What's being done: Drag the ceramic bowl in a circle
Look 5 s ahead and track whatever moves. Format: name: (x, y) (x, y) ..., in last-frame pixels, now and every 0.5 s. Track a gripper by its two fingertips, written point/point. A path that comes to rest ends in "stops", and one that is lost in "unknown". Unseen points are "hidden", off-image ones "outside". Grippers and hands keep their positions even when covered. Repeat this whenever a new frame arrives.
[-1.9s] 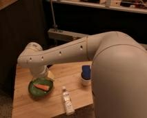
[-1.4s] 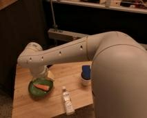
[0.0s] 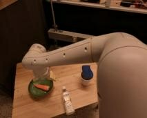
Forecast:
green ceramic bowl: (41, 87) (41, 87) (41, 87) (41, 87) (41, 87) (41, 87) (41, 87) (41, 87) (40, 87) (39, 87) (41, 82)
orange carrot: (42, 87) (42, 87) (42, 87) (42, 87) (42, 87) (42, 87) (42, 87) (42, 87) (41, 87) (41, 87) (42, 82)
robot's right gripper: (53, 80)/(34, 81) (64, 74)/(47, 74) (65, 73)/(48, 74) (61, 71)/(46, 73) (57, 73)/(46, 75) (53, 73)/(45, 76) (52, 75)/(44, 78) (54, 78)/(45, 81) (55, 81)/(46, 83) (49, 82)/(48, 82) (52, 78)/(51, 78)

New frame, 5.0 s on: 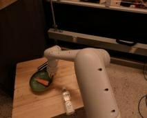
green ceramic bowl: (41, 82) (48, 85) (45, 94) (39, 94) (36, 87) (42, 82) (51, 85) (51, 93) (40, 97) (34, 95) (40, 89)
orange carrot: (42, 82) (50, 85) (46, 96) (40, 97) (37, 90) (42, 84) (51, 87) (51, 96) (41, 100) (34, 98) (40, 92)
robot's right gripper: (52, 78)/(51, 78) (61, 81)/(60, 81) (57, 89)/(56, 89) (46, 92)/(45, 93) (45, 83)/(44, 83) (52, 77)/(51, 77) (63, 81)/(62, 82) (63, 88)/(62, 89) (50, 91)/(49, 91) (42, 87)/(41, 88) (50, 78)/(49, 78)

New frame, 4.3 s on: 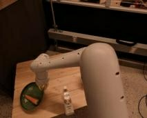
green ceramic bowl: (32, 97) (38, 91) (44, 86) (46, 88) (42, 101) (34, 102) (36, 93) (41, 81) (50, 79) (54, 87) (49, 93)
orange carrot: (32, 100) (38, 94) (43, 89) (45, 92) (41, 105) (34, 107) (35, 97) (40, 85) (49, 82) (53, 89) (47, 97)
robot's right gripper: (43, 89)/(42, 90) (46, 82)/(45, 82) (57, 77)/(56, 77) (57, 84)/(56, 84) (53, 97)/(52, 98) (46, 97)/(45, 98) (43, 89)/(42, 89) (50, 77)/(49, 77) (60, 76)/(59, 76) (66, 84)/(65, 84) (60, 90)/(59, 90)

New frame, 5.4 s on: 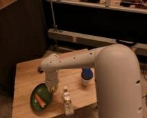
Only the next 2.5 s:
green ceramic bowl: (41, 97) (37, 94) (38, 87) (45, 83) (55, 84) (53, 93)
orange carrot: (40, 101) (37, 98) (37, 90) (43, 85) (54, 87) (52, 96)
robot's right gripper: (53, 92)/(52, 92) (48, 88)/(47, 89) (49, 81)/(48, 82) (56, 79)/(55, 79) (65, 81)/(64, 81) (63, 88)/(62, 88)

